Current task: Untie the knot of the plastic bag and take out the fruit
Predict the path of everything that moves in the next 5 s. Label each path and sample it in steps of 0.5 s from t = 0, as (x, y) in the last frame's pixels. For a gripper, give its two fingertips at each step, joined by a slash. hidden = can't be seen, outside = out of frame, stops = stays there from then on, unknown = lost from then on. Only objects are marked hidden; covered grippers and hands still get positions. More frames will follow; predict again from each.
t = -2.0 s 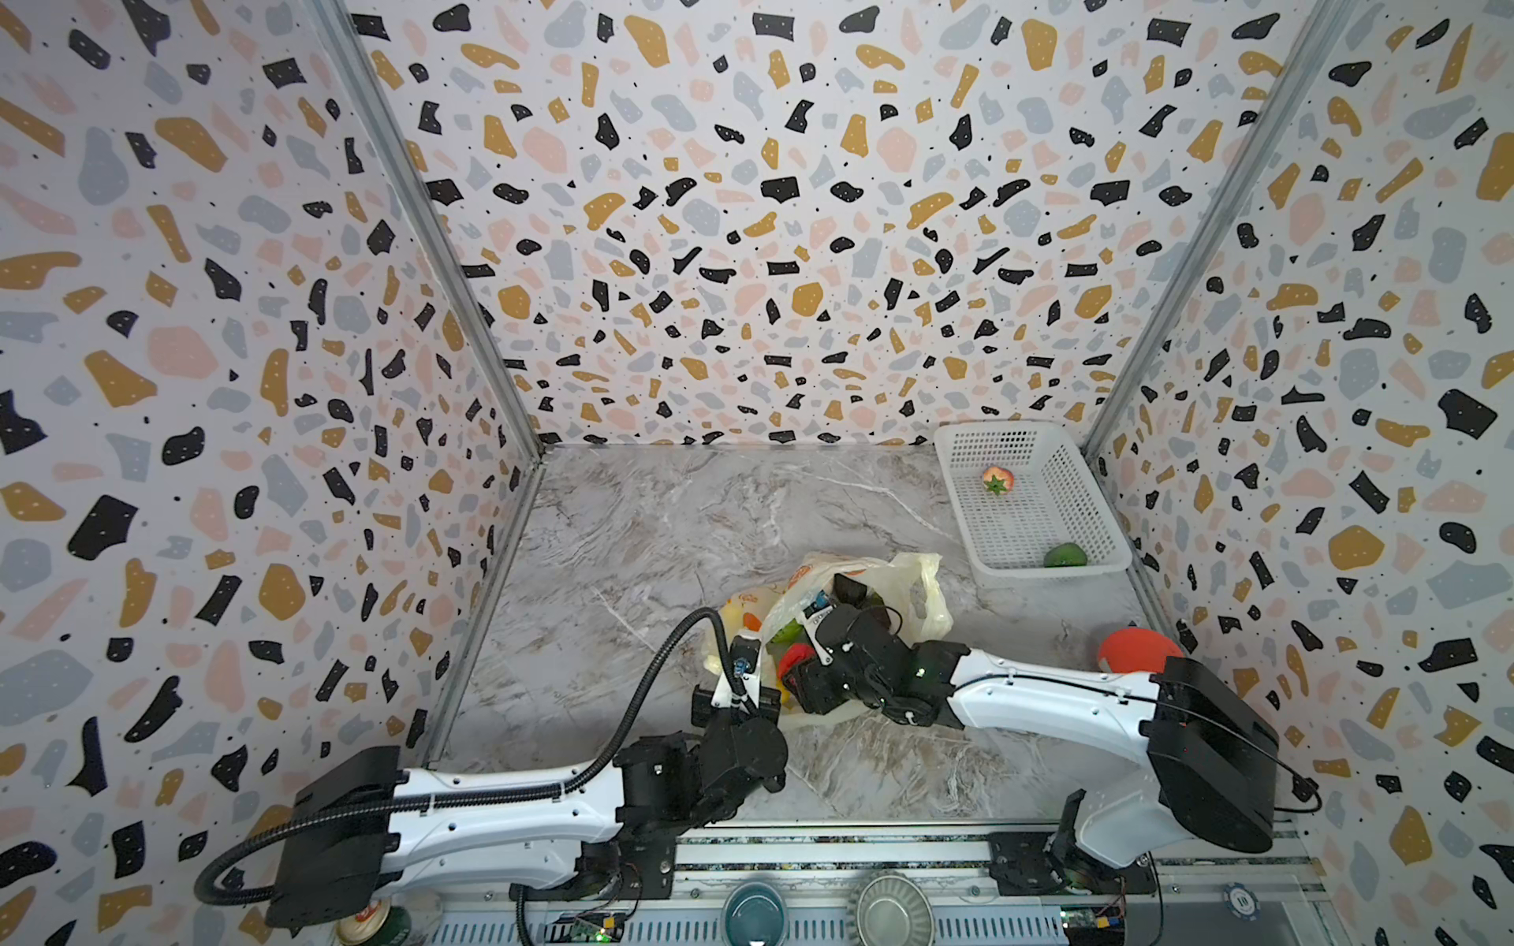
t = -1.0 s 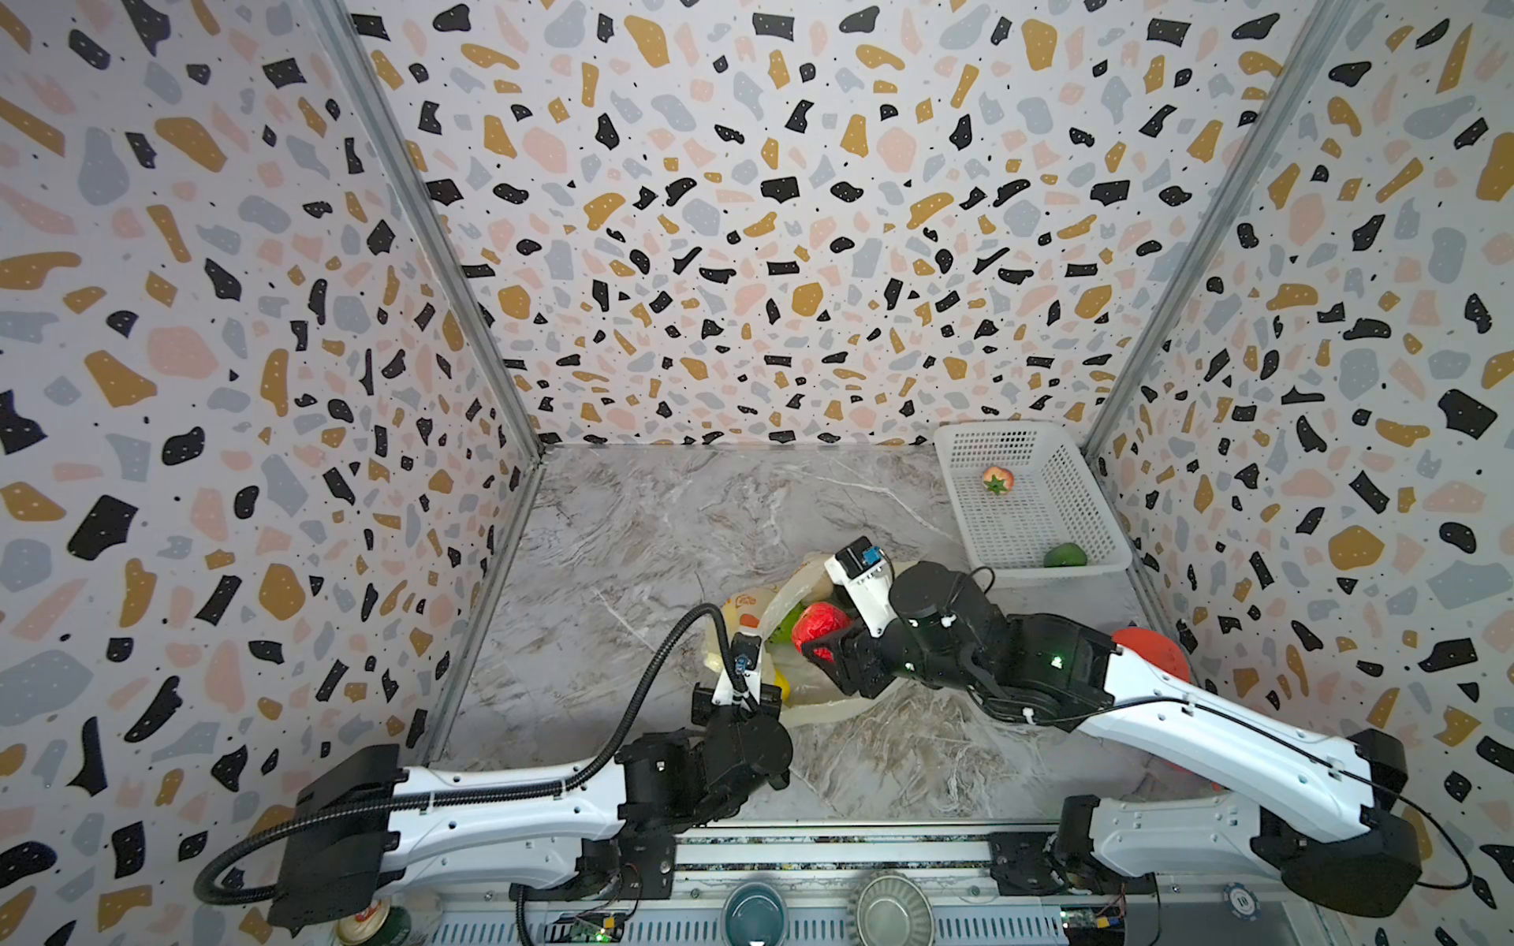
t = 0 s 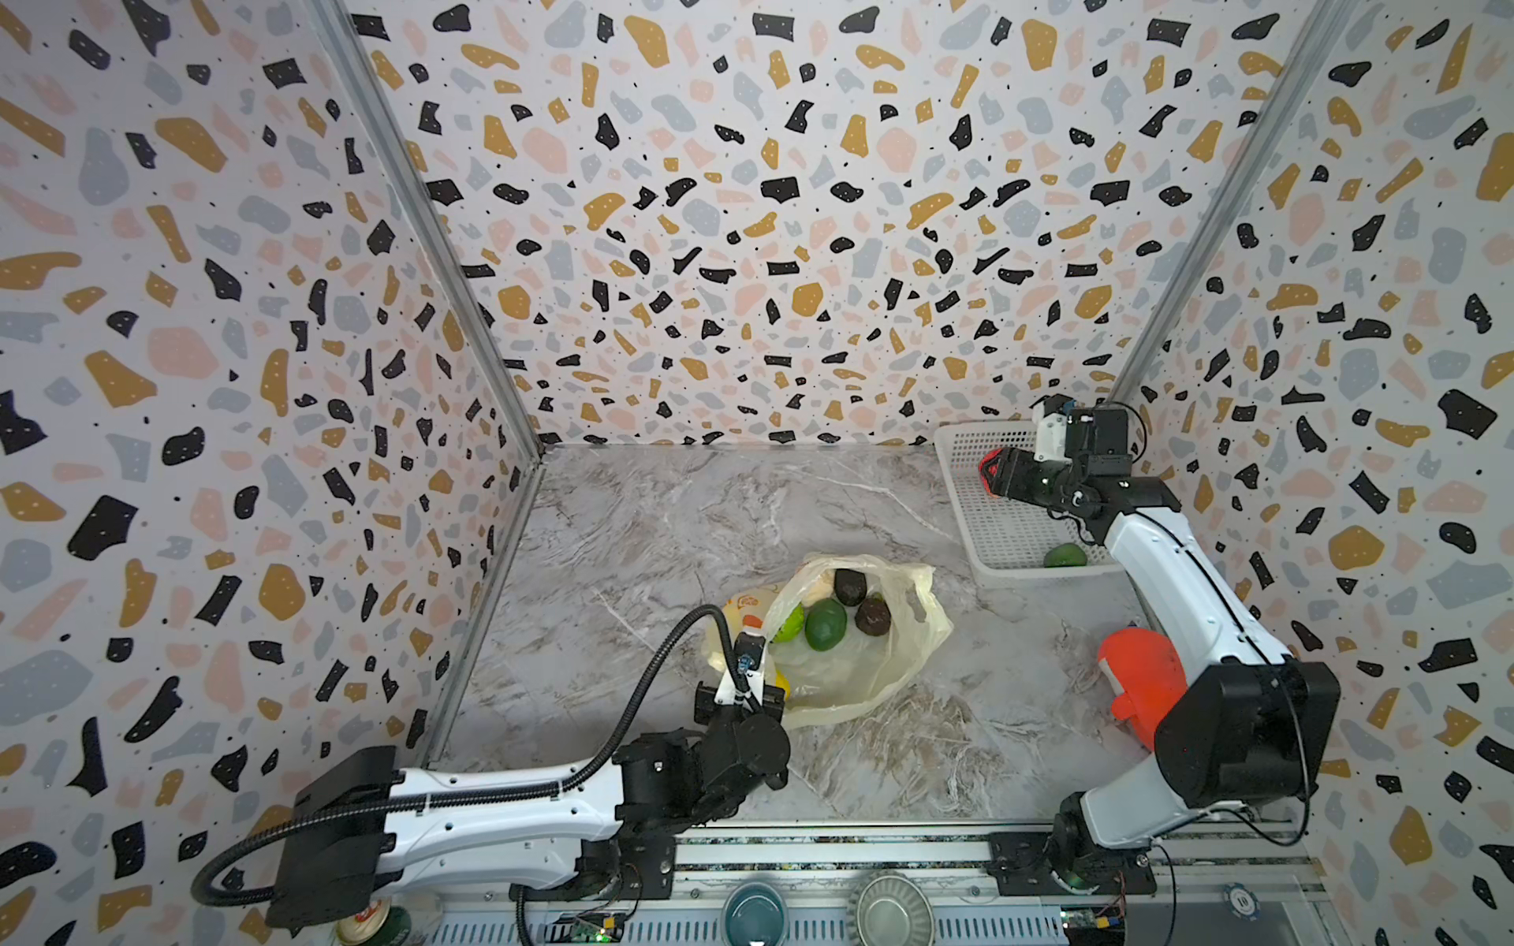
red fruit: (998, 471) (1003, 504) (999, 513) (1003, 516) hidden (1003, 516) stops
right gripper: (987, 482)/(1001, 456) (989, 507)/(1003, 483) (989, 508)/(1001, 480) (998, 478)/(1010, 452) (856, 536)/(883, 518) (793, 658)/(816, 633) (810, 684)/(833, 660) (818, 713)/(837, 686) (808, 691)/(825, 659) (799, 658)/(814, 620) (802, 646)/(823, 614)

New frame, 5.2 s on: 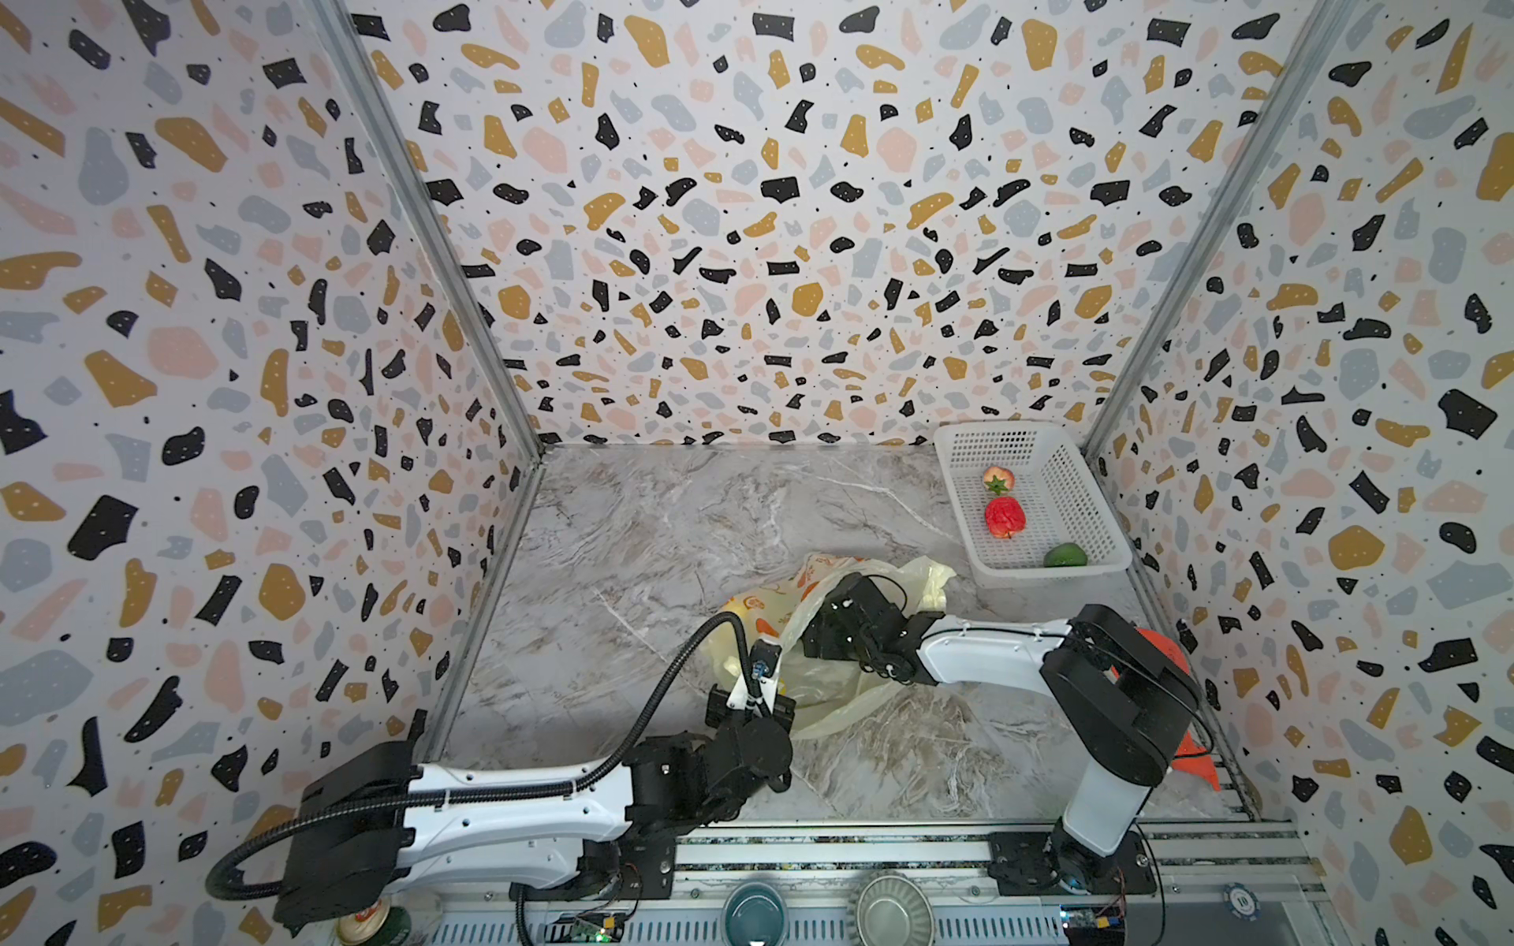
dark green avocado: (826, 631) (824, 639) (824, 653) (832, 641) (896, 553) (984, 492) (1032, 513) (1038, 537) (1038, 537) hidden (1038, 537)
right gripper: (802, 646)/(823, 615) (808, 655)/(826, 623) (811, 671)/(831, 638) (819, 660)/(843, 627) (884, 569)/(908, 540) (971, 502)/(991, 478) (1015, 518)/(1029, 492) (1017, 519)/(1029, 488) (1011, 491)/(1025, 467) (918, 524)/(942, 511) (822, 638)/(848, 618)

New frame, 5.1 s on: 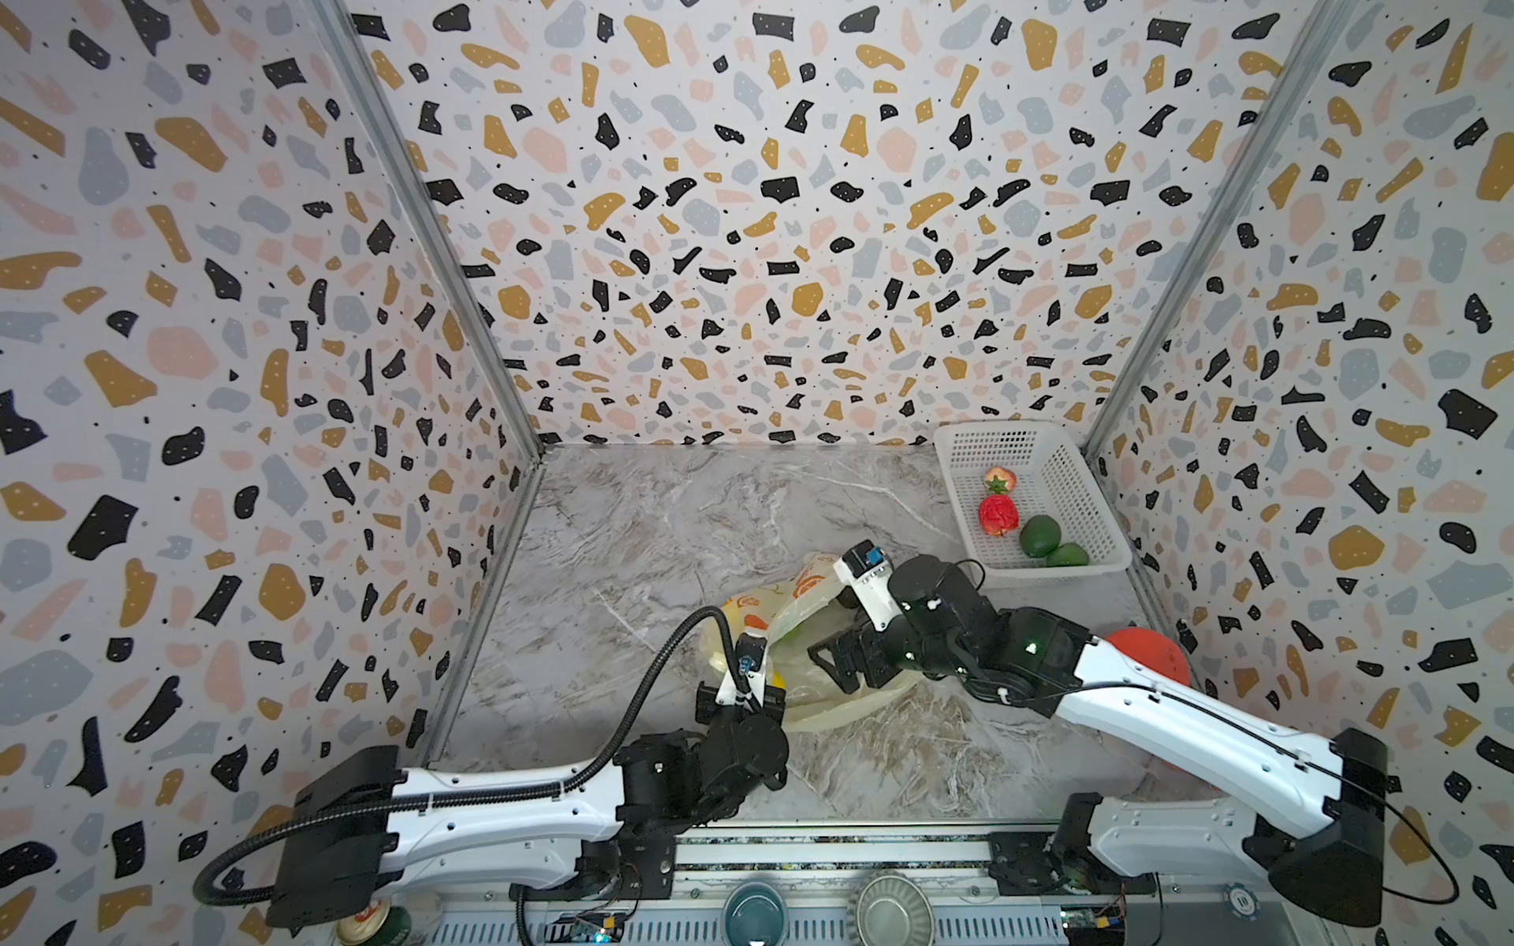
right gripper: (809, 655)/(835, 634) (788, 681)/(811, 660) (804, 707)/(830, 686) (801, 715)/(826, 692) (796, 687)/(818, 662) (798, 689)/(820, 665) (801, 714)/(822, 690) (791, 689)/(811, 663) (782, 665)/(801, 637) stops

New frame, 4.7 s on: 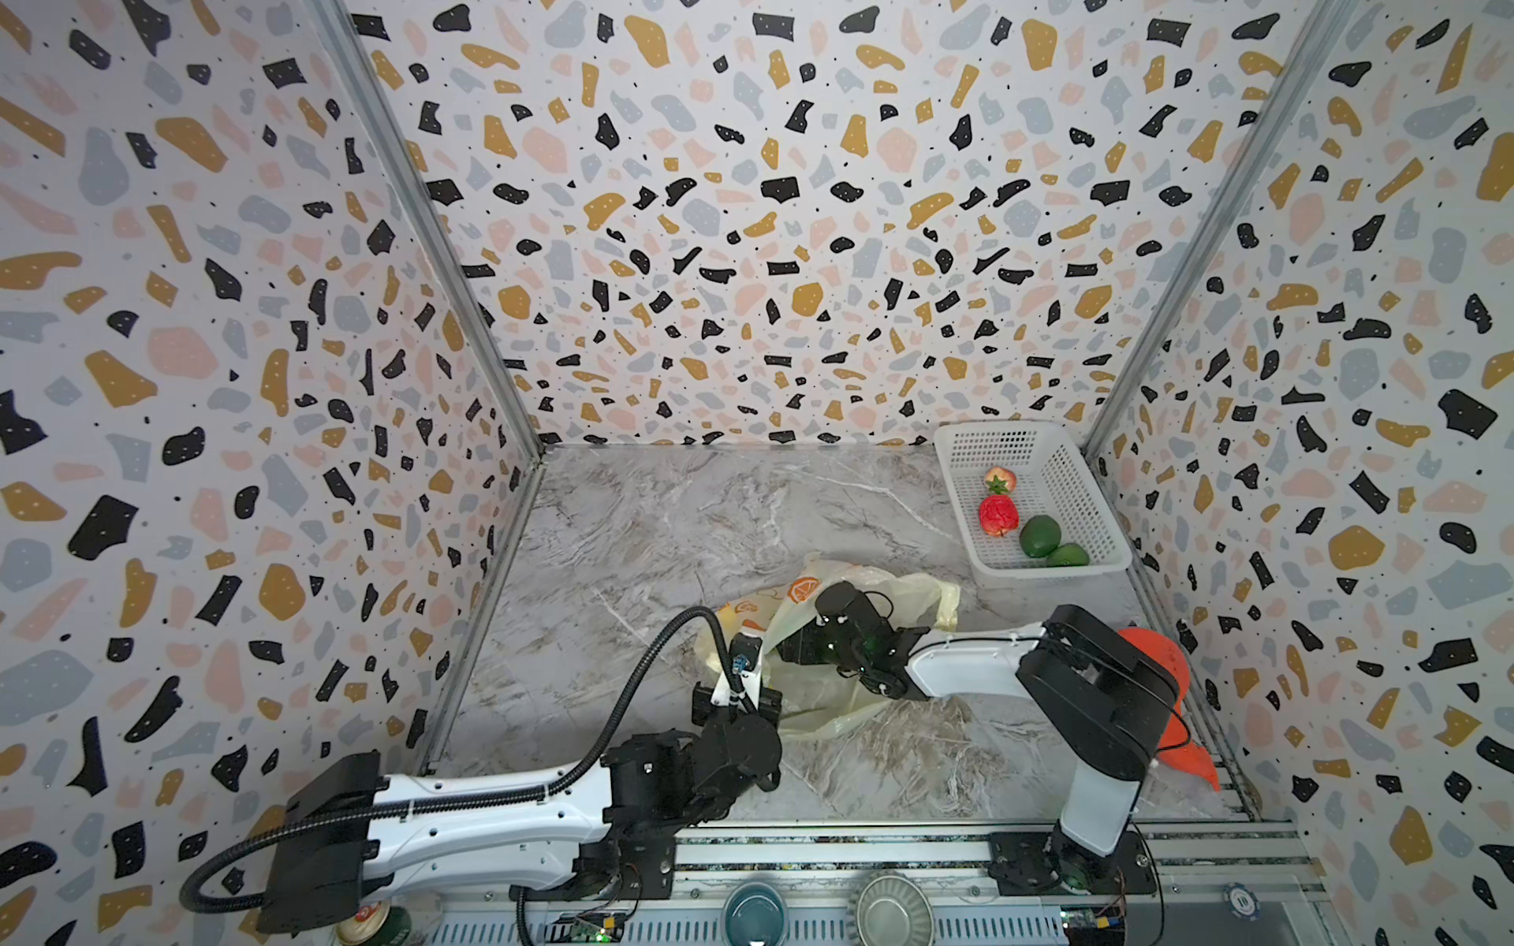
bright green fruit: (795, 641) (800, 650) (809, 639) (914, 522) (993, 475) (1024, 487) (1028, 496) (1029, 499) hidden (1029, 499) (1029, 499)
right gripper: (778, 655)/(800, 627) (785, 672)/(809, 639) (792, 660)/(821, 627) (894, 535)/(922, 514) (973, 486)/(994, 464) (1008, 494)/(1022, 468) (1011, 488)/(1025, 462) (1008, 478)/(1024, 453) (931, 486)/(956, 475) (823, 591)/(852, 575) (790, 674)/(816, 655)

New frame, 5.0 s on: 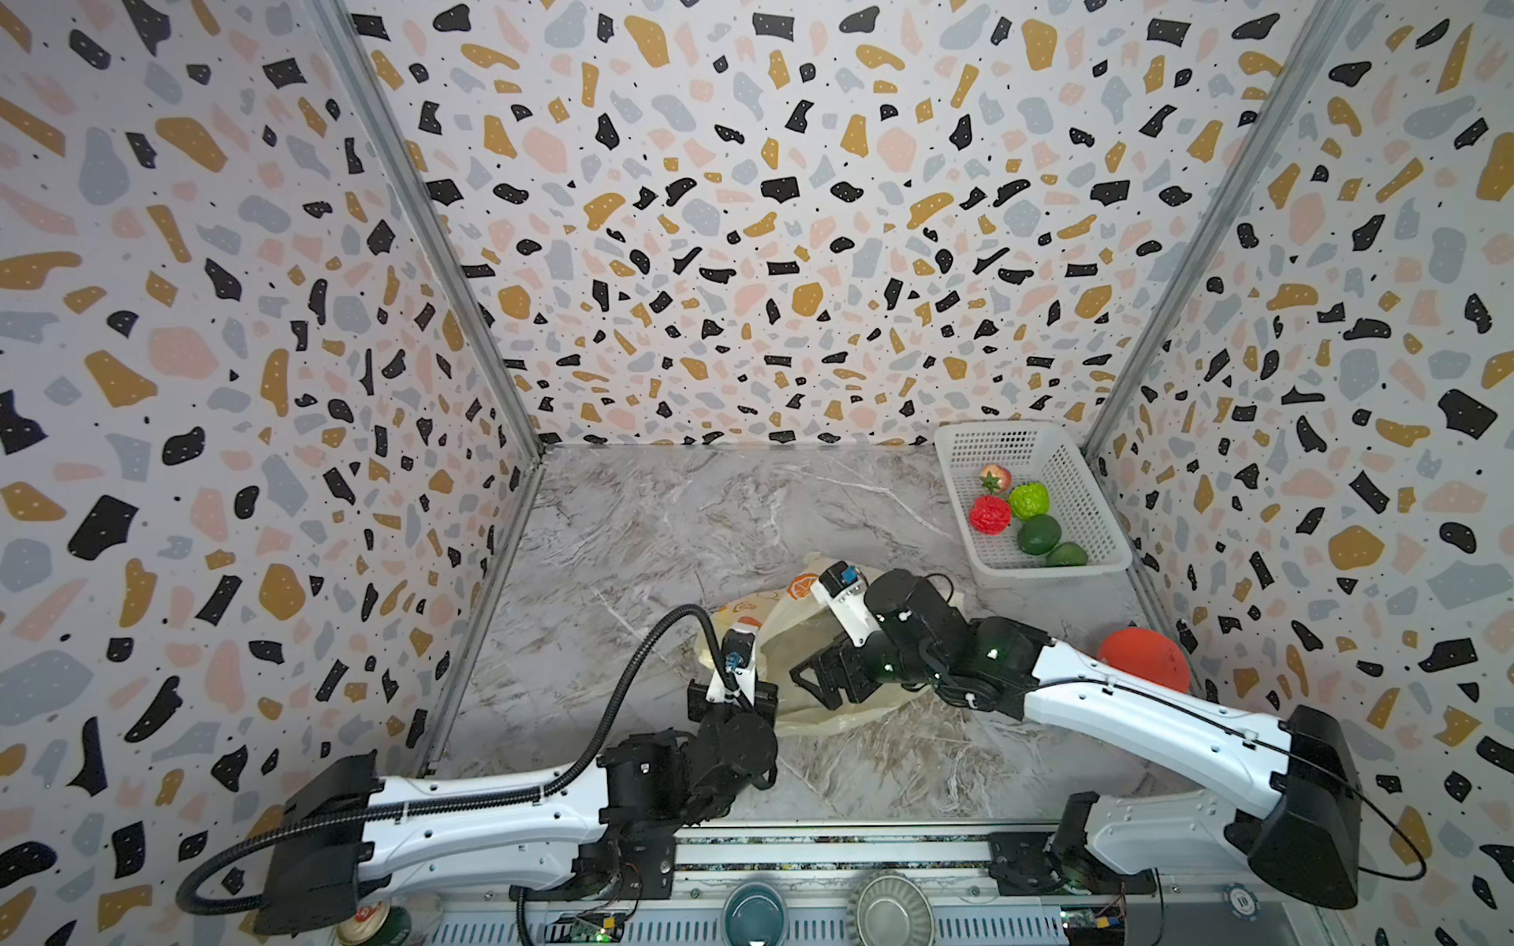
yellow lemon: hidden hidden hidden (755, 681) (755, 686) (752, 679) (779, 653) (795, 651) (804, 665) (852, 544) (970, 468)
right gripper: (790, 674)/(816, 655) (788, 698)/(811, 676) (775, 685)/(794, 660) (762, 669)/(776, 641) (752, 655)/(774, 634) (755, 662)/(771, 636) (770, 659)/(788, 631) (785, 669)/(805, 640) (800, 688)/(823, 657) (845, 570)/(873, 544) (956, 487)/(984, 468)

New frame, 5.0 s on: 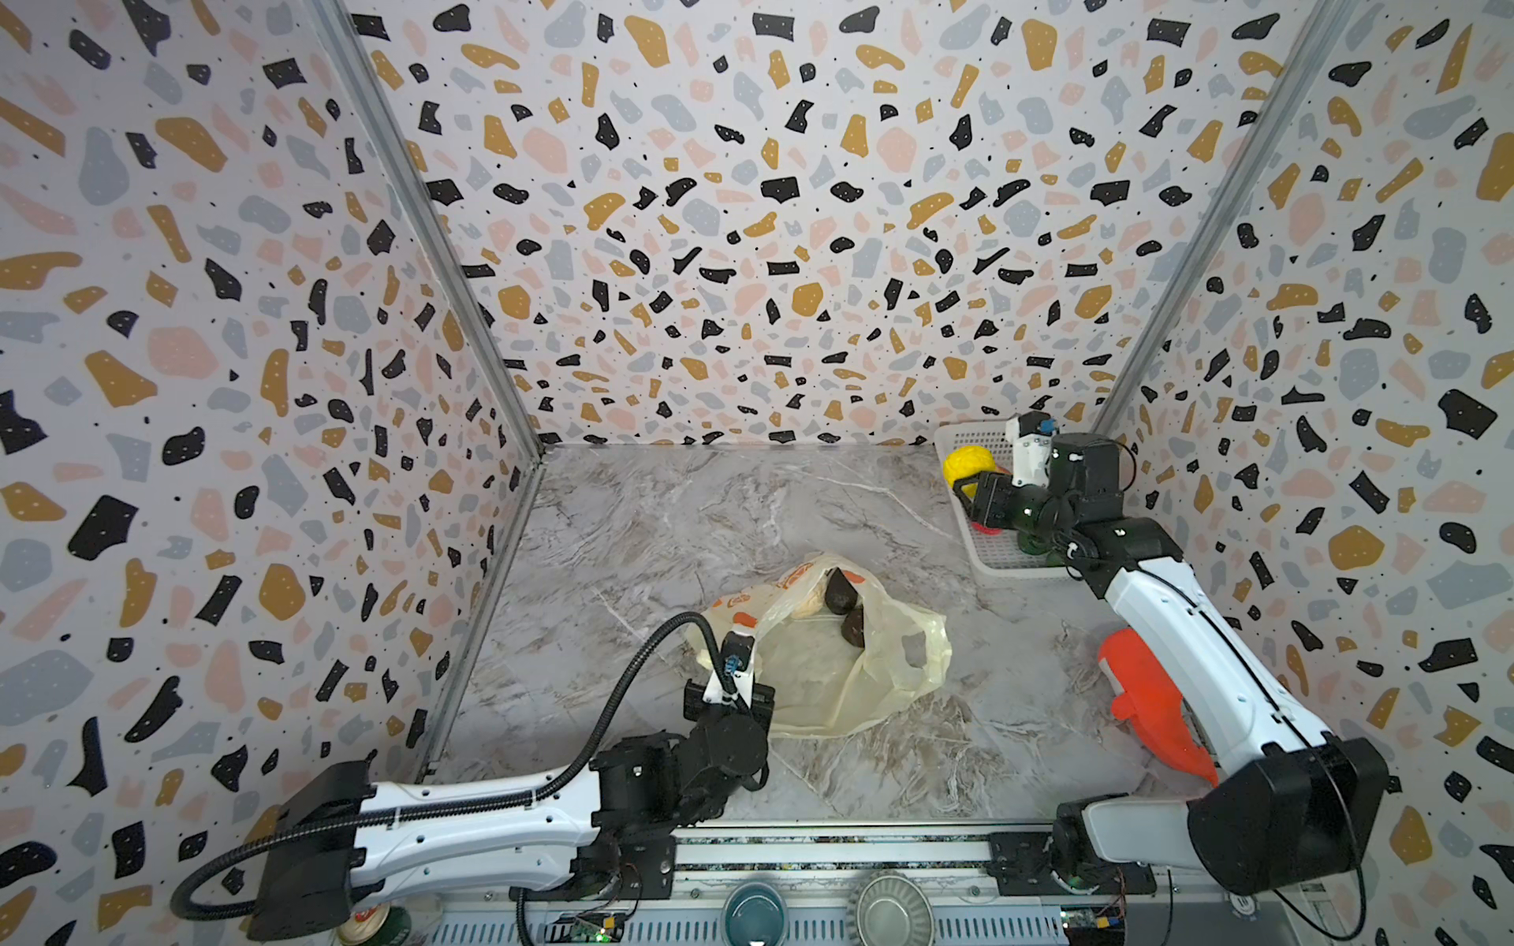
yellow lemon: (970, 468) (1005, 498) (1003, 553) (1003, 556) (1003, 556) hidden (1003, 556) stops
right gripper: (956, 487)/(984, 468) (989, 501)/(1009, 479) (991, 525)/(1008, 499) (993, 516)/(1010, 492) (968, 504)/(991, 490) (878, 565)/(906, 552) (807, 666)/(835, 648) (795, 705)/(820, 685) (789, 692)/(812, 669) (781, 661)/(800, 632) (791, 638)/(812, 611)

